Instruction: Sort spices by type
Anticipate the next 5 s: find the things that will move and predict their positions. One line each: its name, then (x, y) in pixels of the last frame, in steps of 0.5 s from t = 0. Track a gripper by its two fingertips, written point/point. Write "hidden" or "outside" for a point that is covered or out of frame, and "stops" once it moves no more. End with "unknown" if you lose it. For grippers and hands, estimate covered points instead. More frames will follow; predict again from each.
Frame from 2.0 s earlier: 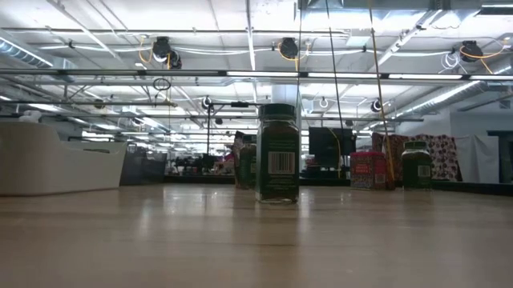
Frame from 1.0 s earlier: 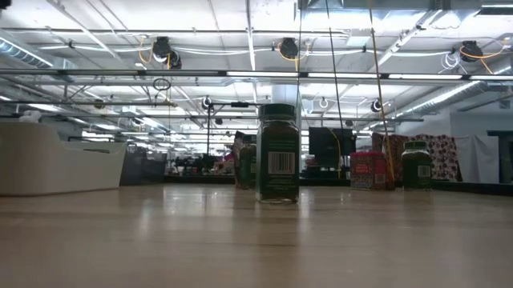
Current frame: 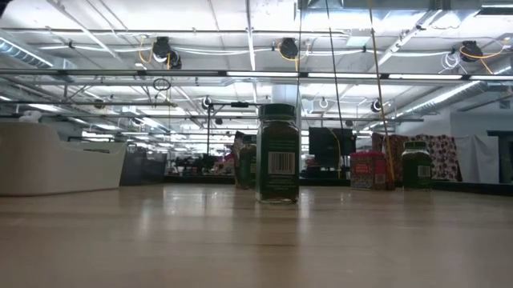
robot's left gripper: outside outside outside outside outside outside outside outside (167, 1)/outside (204, 48)/(207, 35) (206, 60)/(207, 49)
robot's right gripper: outside outside outside outside outside outside outside outside (251, 29)/(264, 41) (311, 89)/(322, 90) (343, 103)/(356, 101)

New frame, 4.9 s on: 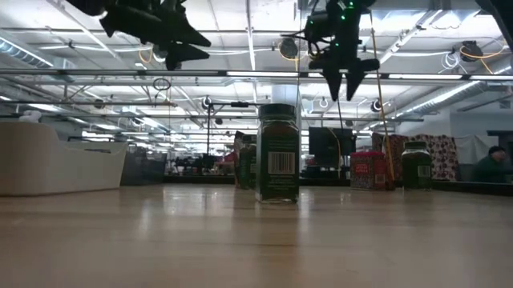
robot's left gripper: (208, 57)/(210, 45) (202, 59)/(203, 48) (205, 60)/(206, 49) (211, 68)/(212, 55) stops
robot's right gripper: (338, 101)/(351, 100) (361, 115)/(376, 112) (372, 112)/(388, 112) (369, 118)/(386, 119) (374, 128)/(392, 127) (375, 142)/(393, 141) (369, 150)/(388, 150) (368, 152)/(386, 153) (372, 157)/(387, 157) (377, 158)/(381, 158) (378, 158)/(379, 158)

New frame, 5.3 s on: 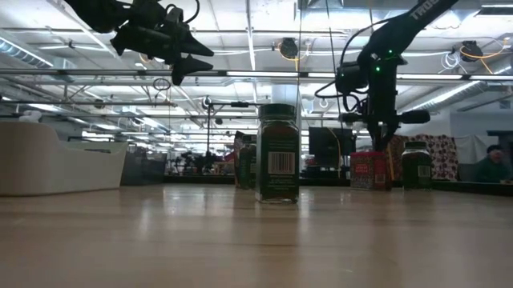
brown spice pouch: (381, 158) (378, 156) (376, 159) (373, 160) (371, 161) (370, 161) (370, 161) (361, 156) (341, 152) (319, 150) (302, 149)
robot's left gripper: (212, 66)/(213, 54) (213, 66)/(213, 53) (213, 66)/(213, 54) (212, 68)/(212, 55) (213, 66)/(213, 54) (213, 66)/(213, 54) (213, 67)/(213, 55) (215, 62)/(215, 49) (216, 59)/(215, 46) (224, 52)/(223, 37) (218, 69)/(219, 51)
robot's right gripper: (380, 155)/(380, 155) (376, 149)/(376, 149) (368, 156)/(374, 156) (361, 168)/(375, 167) (363, 173)/(375, 173) (369, 173)/(370, 173) (371, 173)/(372, 173) (360, 163)/(361, 163) (335, 141)/(335, 141) (306, 130)/(307, 131) (299, 153)/(299, 153)

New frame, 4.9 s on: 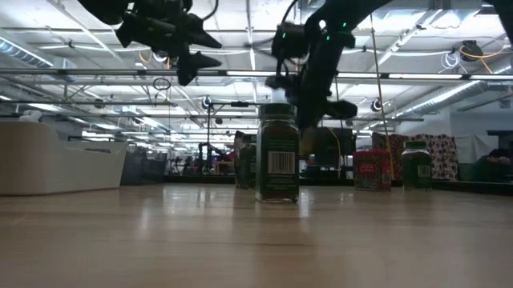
brown spice pouch: (301, 148) (304, 151) (307, 155) (309, 157) (309, 157) (309, 157) (309, 157) (309, 158) (296, 105) (220, 20) (163, 22)
robot's left gripper: (220, 64)/(220, 47) (222, 68)/(225, 49) (224, 66)/(225, 48) (249, 53)/(248, 36) (301, 74)/(299, 64) (315, 119)/(313, 113) (306, 132)/(303, 129) (303, 133)/(303, 133) (296, 86)/(296, 86) outside outside
robot's right gripper: (298, 144)/(298, 144) (299, 171)/(302, 172) (292, 145)/(309, 149) (313, 75)/(329, 85) (356, 6)/(371, 21) (380, 5)/(396, 18) (383, 7)/(397, 19) (384, 8)/(397, 20) (383, 9)/(397, 20) outside/(369, 10) outside

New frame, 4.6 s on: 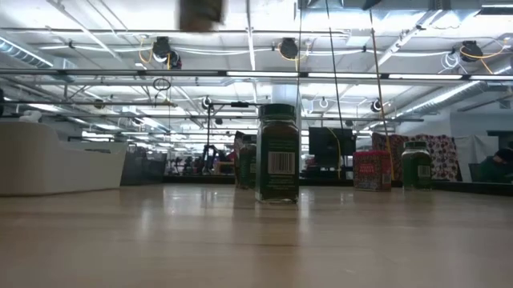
brown spice pouch: (201, 1) (154, 27) (135, 75) (160, 133) (175, 148) stops
robot's left gripper: outside outside (142, 52)/(142, 52) (173, 107)/(173, 107) (182, 118)/(182, 117) (180, 119)/(183, 113) (193, 67)/(177, 62) (193, 70)/(163, 85) (202, 67)/(175, 83) stops
robot's right gripper: outside/(360, 7) outside/(297, 2) (261, 5)/(285, 28) (266, 21)/(289, 40) (283, 33)/(305, 49) (286, 33)/(309, 50) (291, 34)/(313, 50) (293, 31)/(315, 48) (291, 29)/(315, 48) (250, 49)/(274, 71) (238, 85)/(240, 87)

